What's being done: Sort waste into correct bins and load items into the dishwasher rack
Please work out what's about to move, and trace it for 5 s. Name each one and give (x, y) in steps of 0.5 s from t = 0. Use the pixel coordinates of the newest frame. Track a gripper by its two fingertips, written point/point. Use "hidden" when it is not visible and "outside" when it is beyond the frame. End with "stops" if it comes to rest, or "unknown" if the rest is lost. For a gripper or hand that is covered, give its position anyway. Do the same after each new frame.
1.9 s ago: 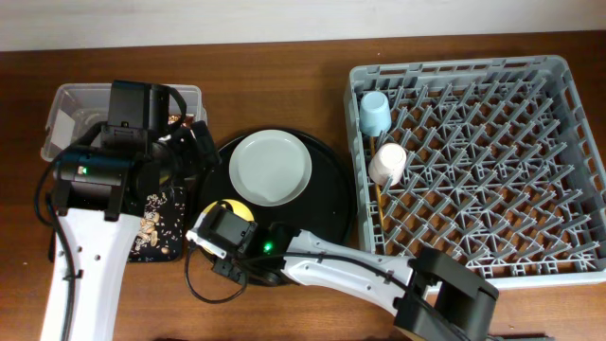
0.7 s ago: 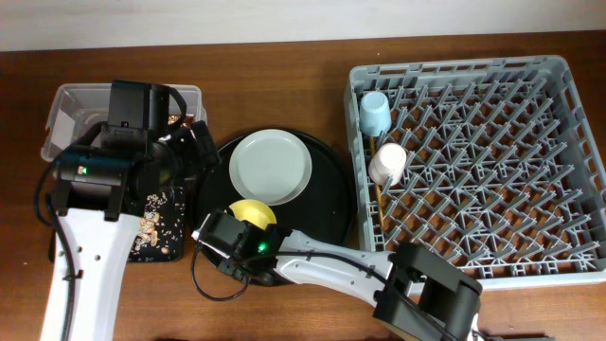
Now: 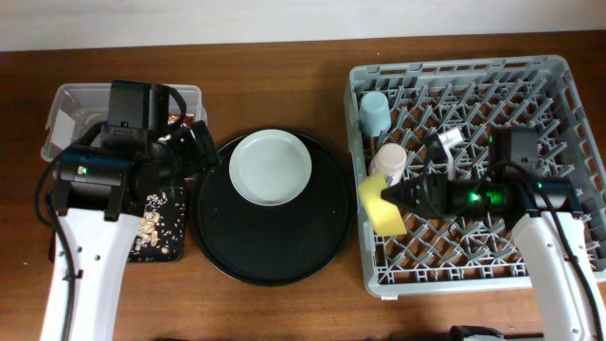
yellow bowl: (382, 205) (393, 220) (390, 225) (391, 222) (392, 220) (394, 218) (398, 211) (398, 214) (398, 218) (402, 223) (404, 226)
right gripper: (382, 193)/(383, 198) (401, 209)/(403, 213) (400, 218)/(401, 223) (423, 237)/(425, 242) (427, 243)/(429, 251) (405, 229)/(408, 243) (399, 212)/(402, 227) (377, 201)/(383, 206) (354, 189)/(364, 186) (353, 195)/(364, 191) (352, 198)/(364, 195)

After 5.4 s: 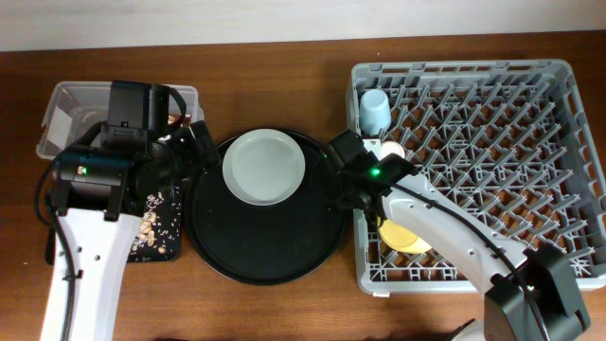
yellow bowl: (405, 228) (407, 227) (409, 225) (405, 224) (399, 224) (393, 224) (380, 212) (365, 201) (383, 204) (401, 207) (402, 219)
right gripper: (352, 201)/(364, 197) (380, 208)/(387, 213) (401, 213)/(404, 224) (398, 218)/(399, 230) (393, 221)/(393, 230) (386, 223)/(388, 229) (379, 223)/(381, 228) (372, 216)/(374, 221) (390, 225)/(391, 230) (417, 219)/(418, 223) (426, 222)/(427, 226)

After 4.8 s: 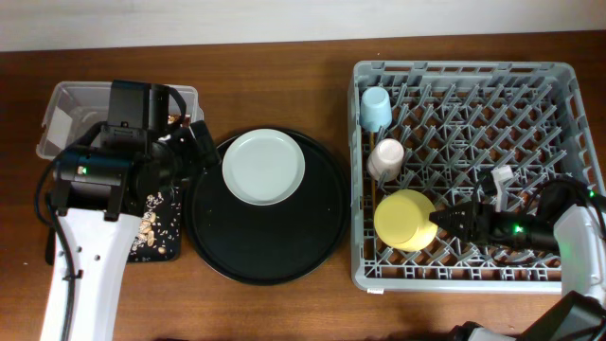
yellow bowl: (405, 220) (397, 218) (382, 207) (375, 199) (398, 195) (408, 199) (408, 204) (408, 208) stops
right gripper: (429, 215)/(430, 219) (421, 232)/(422, 237) (398, 219)/(399, 224) (384, 214)/(385, 219) (409, 199)/(410, 204) (434, 181)/(434, 187) (428, 192)/(426, 201) (403, 199)/(403, 206) (348, 201)/(361, 197) (337, 178)/(352, 176) (296, 165)/(308, 163)

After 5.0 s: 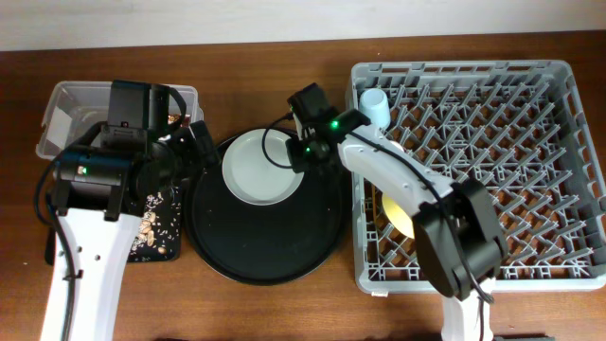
pale grey plate: (263, 167) (302, 109) (389, 107) (429, 112) stops
left gripper: (187, 163)/(170, 152) (187, 163)/(170, 152) (187, 163)/(170, 152) (187, 163)/(170, 152) (187, 163)/(170, 152) (187, 163)/(170, 152) (187, 163)/(170, 152) (187, 163)/(170, 152) (187, 163)/(170, 152) (189, 170)/(168, 160) (198, 199)/(157, 199)
right gripper: (296, 165)/(308, 163) (337, 121)/(346, 118) (385, 114)/(395, 112) (405, 118)/(416, 116) (399, 120)/(417, 121) (419, 136)/(452, 142) (502, 206)/(564, 225) (451, 198)/(517, 224) (424, 207)/(479, 200) stops

